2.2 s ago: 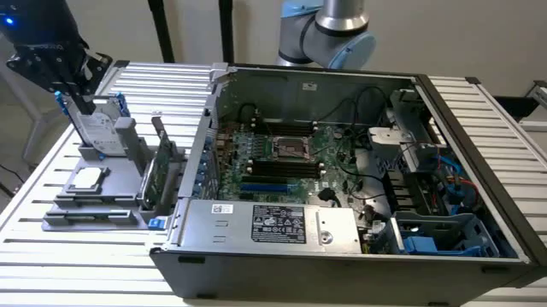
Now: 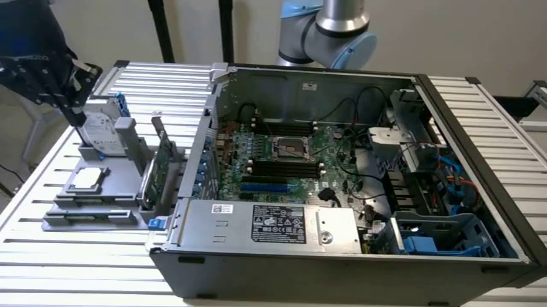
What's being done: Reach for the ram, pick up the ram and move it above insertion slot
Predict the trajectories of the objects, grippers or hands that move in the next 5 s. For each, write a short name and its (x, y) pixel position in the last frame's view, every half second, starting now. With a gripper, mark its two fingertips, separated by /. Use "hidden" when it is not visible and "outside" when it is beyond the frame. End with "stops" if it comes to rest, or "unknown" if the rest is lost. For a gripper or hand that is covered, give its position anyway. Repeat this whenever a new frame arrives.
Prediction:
black robot gripper: (76, 126)/(81, 124) (64, 134)/(70, 132) (54, 141)/(60, 138) (49, 144)/(55, 142) (47, 146)/(53, 143) stops

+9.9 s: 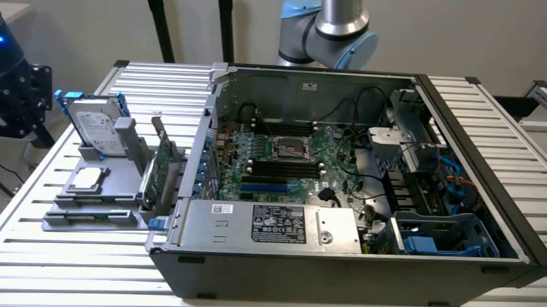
black robot gripper: (47, 148)/(51, 145) (47, 149)/(52, 145) (47, 150)/(53, 145) (46, 152)/(54, 144) (45, 156)/(55, 141) (46, 161)/(57, 144) (49, 167)/(59, 148) (51, 172)/(62, 153) (54, 177)/(64, 158) (56, 182)/(66, 163) (59, 188)/(68, 168)

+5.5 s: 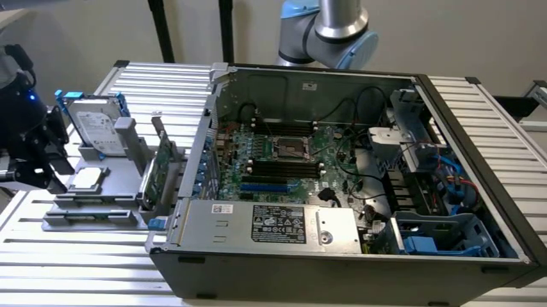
black robot gripper: (62, 193)/(70, 173) (64, 197)/(72, 177) (66, 202)/(74, 182) (70, 205)/(78, 185) (73, 208)/(81, 189) (76, 211)/(85, 192) (82, 214)/(89, 195) (86, 217)/(93, 198) (90, 220)/(97, 201) (92, 221)/(99, 203) (94, 222)/(101, 205)

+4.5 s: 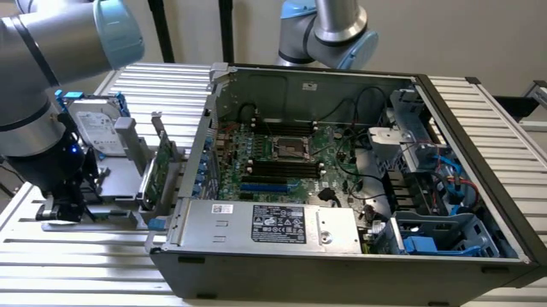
black robot gripper: (92, 221)/(99, 203) (94, 222)/(101, 205) (95, 224)/(101, 206) (96, 222)/(100, 209) (98, 217)/(99, 215) (98, 217)/(99, 215) (98, 217)/(99, 215) (98, 217)/(99, 215) (98, 217)/(99, 215) (97, 216)/(98, 214) (95, 213)/(96, 211)

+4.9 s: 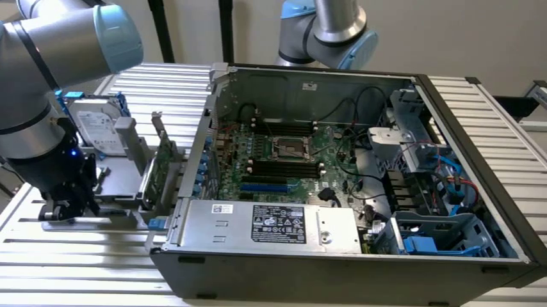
green RAM stick: (87, 214) (82, 206) (80, 198) (84, 189) (88, 181) (92, 172) (101, 164) (112, 153) (119, 143) (131, 139) (147, 138)
black robot gripper: (96, 215)/(97, 212) (90, 207)/(91, 204) (89, 200)/(90, 196) (92, 191)/(94, 188) (96, 183)/(98, 179) (101, 175)/(103, 171) (110, 166)/(112, 162) (121, 155)/(123, 151) (131, 147)/(132, 142) (144, 142)/(146, 138) (160, 140)/(162, 136)

